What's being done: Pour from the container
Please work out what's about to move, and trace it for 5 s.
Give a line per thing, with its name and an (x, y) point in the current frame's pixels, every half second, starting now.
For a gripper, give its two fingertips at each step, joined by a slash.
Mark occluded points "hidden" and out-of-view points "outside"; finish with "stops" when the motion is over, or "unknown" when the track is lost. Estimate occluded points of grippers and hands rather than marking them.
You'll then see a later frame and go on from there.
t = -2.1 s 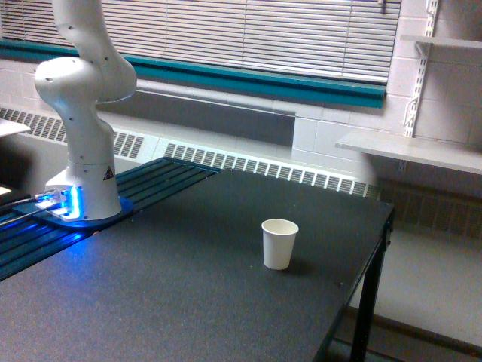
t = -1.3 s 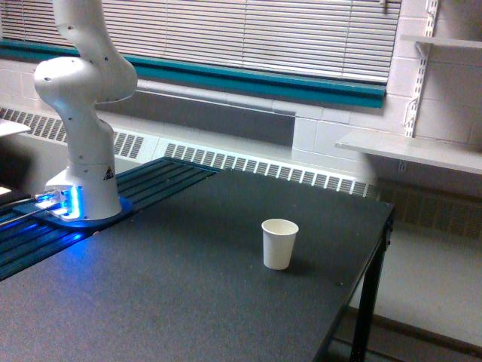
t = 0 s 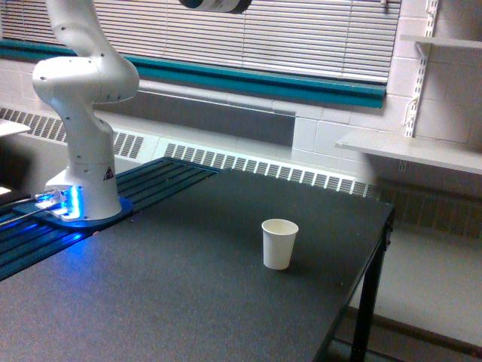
clear plastic cup: hidden (278, 2) (265, 20) (254, 40) (240, 75) (236, 94) (243, 103) (241, 120) (243, 129) (247, 138) (250, 148)
brown almonds: hidden (276, 8) (257, 35) (244, 58) (228, 93) (225, 111) (231, 120) (228, 136) (230, 145) (233, 152) (235, 162)
gripper: outside outside (264, 20)/(266, 22) (251, 45)/(253, 48) (236, 83)/(238, 85) (232, 101)/(234, 103) (240, 108)/(242, 110) (237, 128)/(239, 130) (240, 135)/(241, 136) (244, 144)/(245, 145) (244, 154)/(245, 155)

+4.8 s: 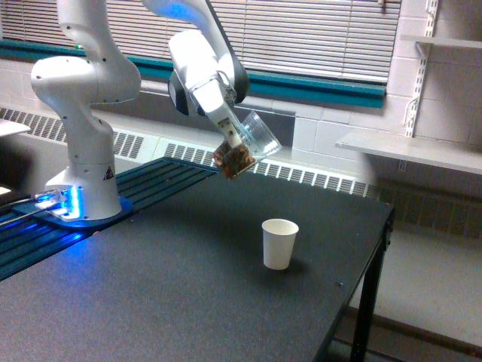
clear plastic cup: (248, 146) (252, 152) (257, 158) (257, 167) (257, 175) (254, 180) (245, 185) (245, 192) (251, 196) (245, 197) (249, 195)
brown almonds: (233, 159) (238, 165) (243, 171) (243, 179) (242, 186) (240, 190) (232, 196) (233, 202) (239, 206) (234, 207) (238, 204)
gripper: (243, 151)/(244, 153) (248, 157)/(249, 158) (253, 163)/(254, 164) (254, 172)/(255, 172) (254, 179)/(254, 180) (251, 183)/(251, 184) (241, 187)/(242, 188) (241, 196)/(241, 196) (249, 200)/(249, 201) (241, 201)/(240, 201) (242, 198)/(242, 199)

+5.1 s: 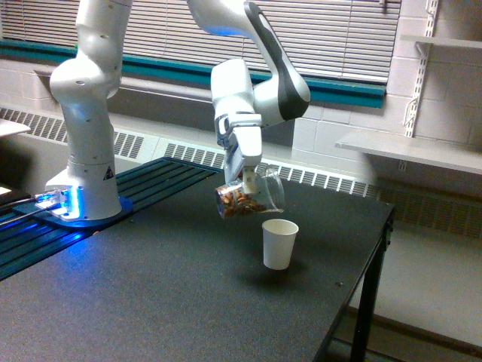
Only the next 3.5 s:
clear plastic cup: (250, 194) (255, 193) (258, 192) (263, 191) (260, 191) (249, 192) (251, 190) (255, 188)
brown almonds: (239, 203) (244, 201) (246, 200) (253, 200) (253, 202) (247, 211) (251, 251) (250, 270)
gripper: (246, 197)/(245, 198) (255, 196)/(254, 197) (250, 195)/(249, 196) (258, 194)/(256, 195) (259, 193)/(257, 195) (244, 193)/(242, 194) (245, 190)/(242, 191) (250, 188)/(247, 189)

